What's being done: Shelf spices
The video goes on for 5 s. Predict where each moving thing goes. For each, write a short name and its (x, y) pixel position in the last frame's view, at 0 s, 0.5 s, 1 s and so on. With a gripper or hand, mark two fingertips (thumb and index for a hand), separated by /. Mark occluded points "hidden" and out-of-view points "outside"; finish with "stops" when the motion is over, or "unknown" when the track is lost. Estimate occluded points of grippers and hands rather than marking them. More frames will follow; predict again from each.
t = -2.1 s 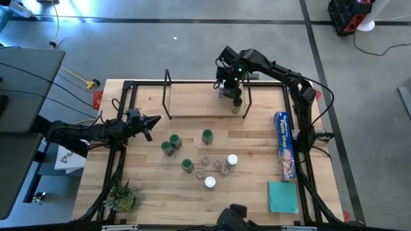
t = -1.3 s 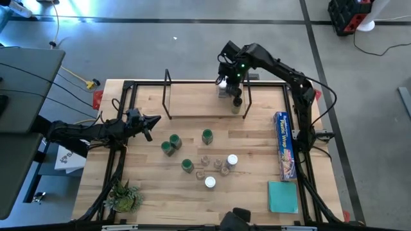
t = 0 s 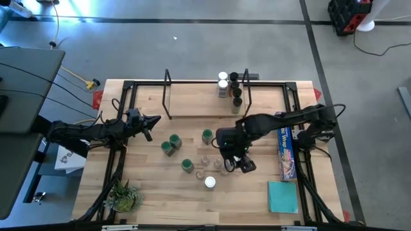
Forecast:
robot's right gripper: (237, 169)/(231, 159) (233, 162)/(228, 151) (240, 166)/(231, 154) (234, 165)/(228, 155) (230, 153)/(228, 145) (219, 106)/(221, 99) (220, 104)/(220, 97) (221, 101)/(222, 93) (221, 101)/(222, 93) (222, 100)/(223, 91) (223, 98)/(225, 88)

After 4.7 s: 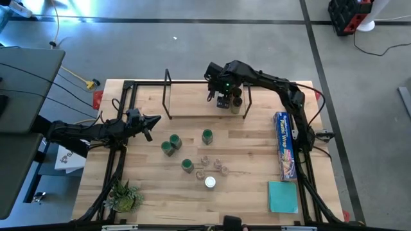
white-capped spice jar: (210, 184) (210, 184) (210, 184) (210, 184) (210, 184) hidden hidden (208, 125) hidden hidden hidden
robot's right gripper: (222, 101)/(224, 90) (221, 95)/(224, 84) (213, 124)/(212, 112) (207, 190)/(206, 176) (210, 189)/(210, 173) (212, 189)/(210, 175) (209, 187)/(208, 178) (202, 156)/(202, 147) (217, 112)/(217, 105) (221, 113)/(220, 106) (221, 110)/(221, 102)

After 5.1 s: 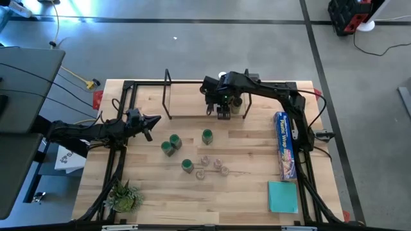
robot's right gripper: (221, 109)/(221, 101) (222, 109)/(223, 99) (226, 107)/(227, 97) (217, 123)/(217, 116) (217, 114)/(217, 113) (218, 108)/(218, 108) (217, 109)/(217, 109) (204, 130)/(204, 129) (205, 139)/(202, 127) (209, 139)/(204, 127) (207, 138)/(204, 131)

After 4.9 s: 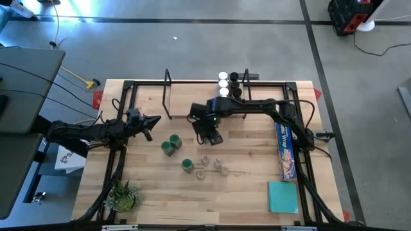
green-capped spice jar: (207, 137) hidden hidden hidden hidden (211, 84) (211, 84) (211, 84) (211, 83) stops
human hand: outside outside outside outside outside (226, 217)/(234, 203) (226, 218)/(233, 203) outside outside (232, 217)/(244, 206) (230, 217)/(240, 207)
robot's right gripper: (208, 138)/(205, 131) (197, 112)/(198, 104) (206, 79)/(209, 72) (210, 85)/(212, 79) (211, 85)/(214, 78) (211, 86)/(214, 77) (209, 82)/(212, 72) (209, 79)/(210, 76) (212, 77)/(212, 76) (214, 76)/(214, 76) (210, 77)/(210, 76)

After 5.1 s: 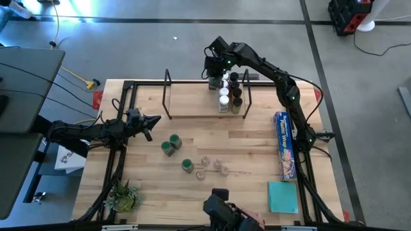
human hand: (230, 217)/(239, 207) (235, 219)/(246, 209) (234, 217)/(245, 206) (220, 228)/(226, 220) outside outside outside outside outside outside (218, 229)/(225, 217)
robot's right gripper: (210, 76)/(210, 76) (214, 79)/(214, 78) (215, 77)/(215, 77) (206, 78)/(206, 77) (190, 143)/(189, 139) (189, 169)/(183, 156) (189, 170)/(180, 159) (189, 171)/(181, 162) (186, 161)/(183, 153) (196, 99)/(198, 92) (205, 93)/(205, 86)

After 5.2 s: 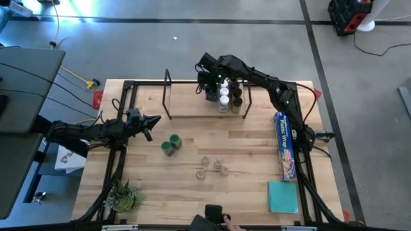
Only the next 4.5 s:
human hand: (218, 229)/(225, 217) (221, 229)/(229, 217) (223, 228)/(233, 218) (225, 229)/(236, 218) outside outside outside outside outside outside
robot's right gripper: (207, 93)/(208, 87) (209, 92)/(210, 83) (210, 89)/(213, 82) (211, 86)/(216, 79) (211, 86)/(216, 80) (210, 85)/(216, 78) (210, 94)/(213, 88) (214, 90)/(214, 90) (209, 86)/(210, 86) (214, 88)/(214, 88)

